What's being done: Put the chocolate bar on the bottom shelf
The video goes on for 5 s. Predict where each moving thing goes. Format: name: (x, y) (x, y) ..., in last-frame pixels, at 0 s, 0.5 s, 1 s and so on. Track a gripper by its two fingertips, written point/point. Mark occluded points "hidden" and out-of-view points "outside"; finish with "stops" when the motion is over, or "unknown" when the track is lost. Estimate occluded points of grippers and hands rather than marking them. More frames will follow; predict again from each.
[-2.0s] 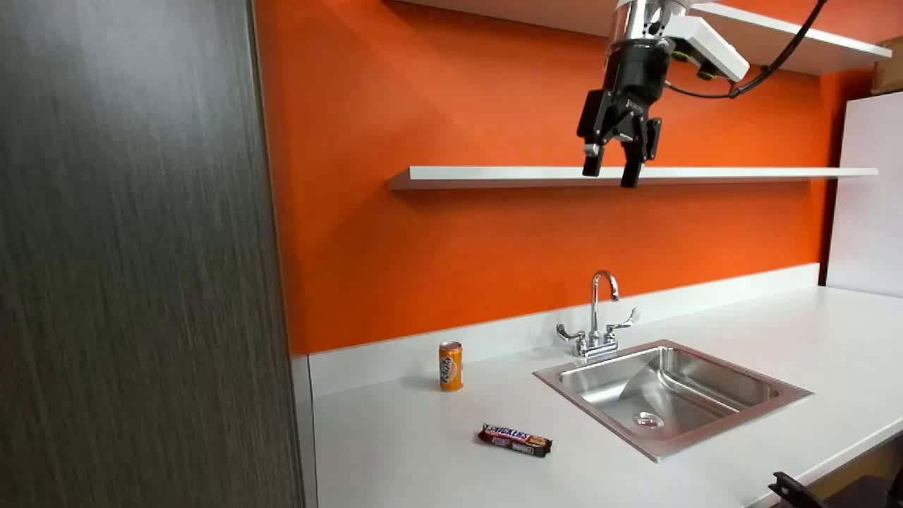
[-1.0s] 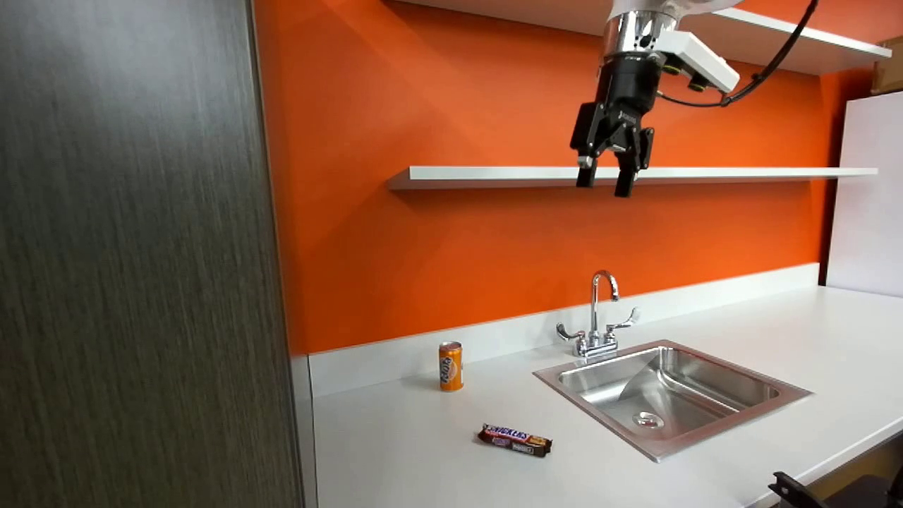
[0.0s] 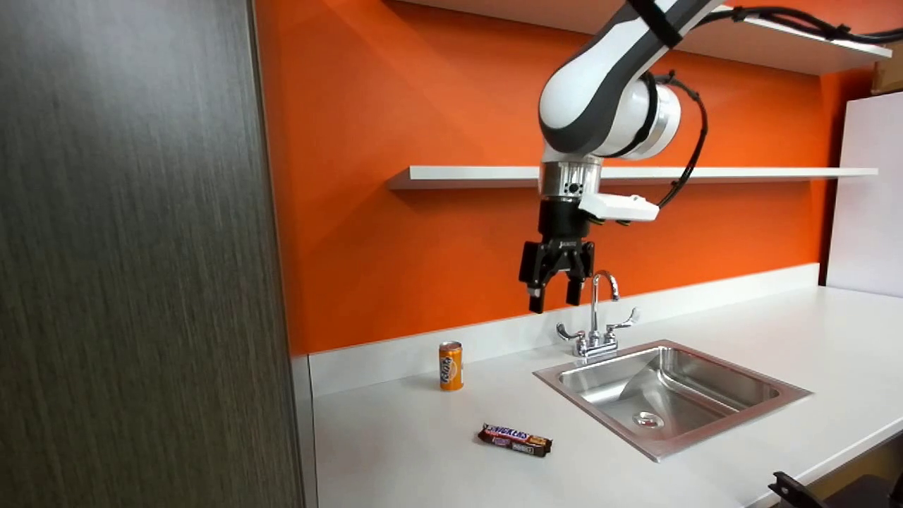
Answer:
Snickers chocolate bar: (515, 440) (515, 440) (515, 440) (515, 440) (515, 440) (515, 440) (515, 440) (515, 440) (515, 439) (515, 436) (519, 422)
gripper: (570, 304)/(539, 312) (558, 347)/(528, 361) (548, 380)/(520, 396) (538, 398)/(512, 416) (529, 411)/(507, 431) (525, 417)/(506, 437) (523, 421)/(509, 443) (522, 425)/(509, 448) (520, 435)/(513, 449) (518, 439)/(516, 443) (515, 426)/(512, 430)

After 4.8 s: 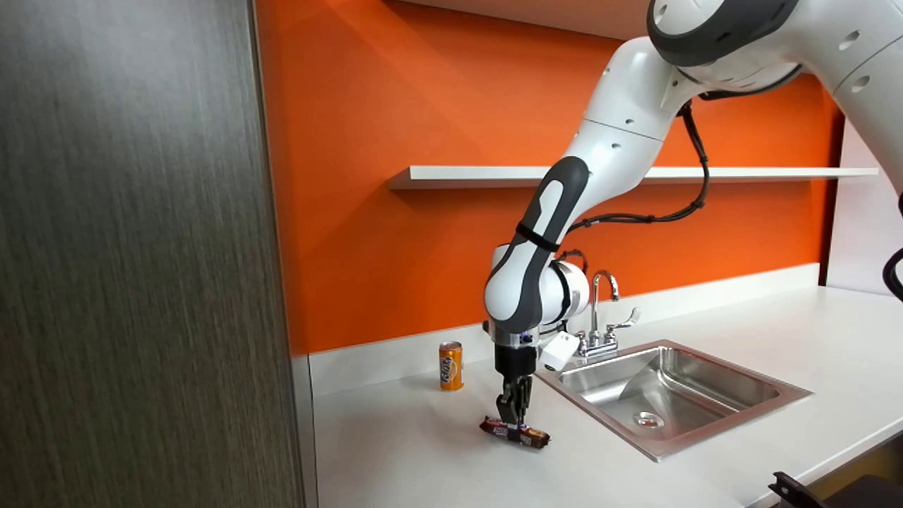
Snickers chocolate bar: (515, 432) (525, 408) (536, 381) (547, 306) (546, 214) (531, 171) (512, 145) (496, 134) (489, 147) (484, 156) (482, 160)
gripper: (517, 435)/(515, 440) (517, 411)/(514, 415) (538, 387)/(534, 390) (550, 314)/(545, 316) (549, 214)/(543, 215) (532, 151)/(526, 150) (513, 126)/(506, 125) (498, 139)/(491, 139) (490, 152)/(484, 152) (485, 163)/(479, 163) (486, 165)/(472, 165)

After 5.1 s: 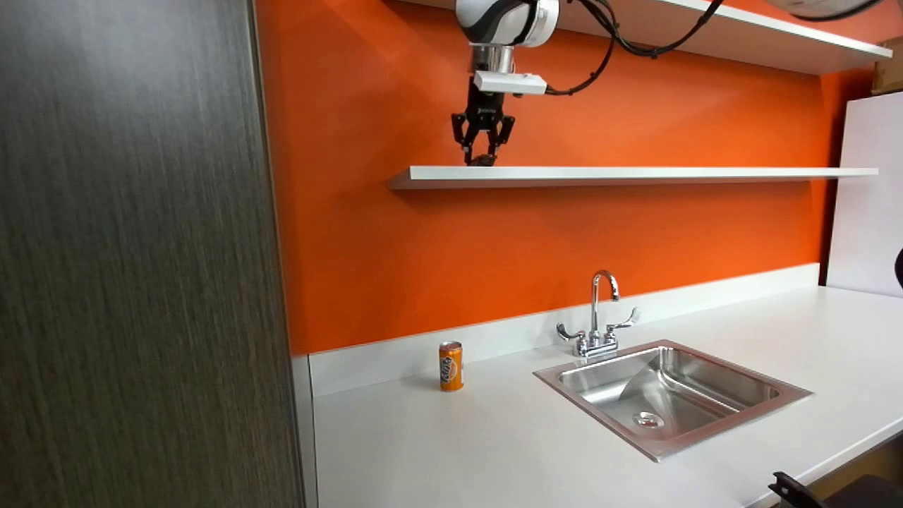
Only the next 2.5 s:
gripper: (489, 163)/(469, 163) (501, 142)/(466, 142) (522, 129)/(485, 128) (564, 132)/(523, 128) (613, 156)/(570, 154) (644, 191)/(600, 191)

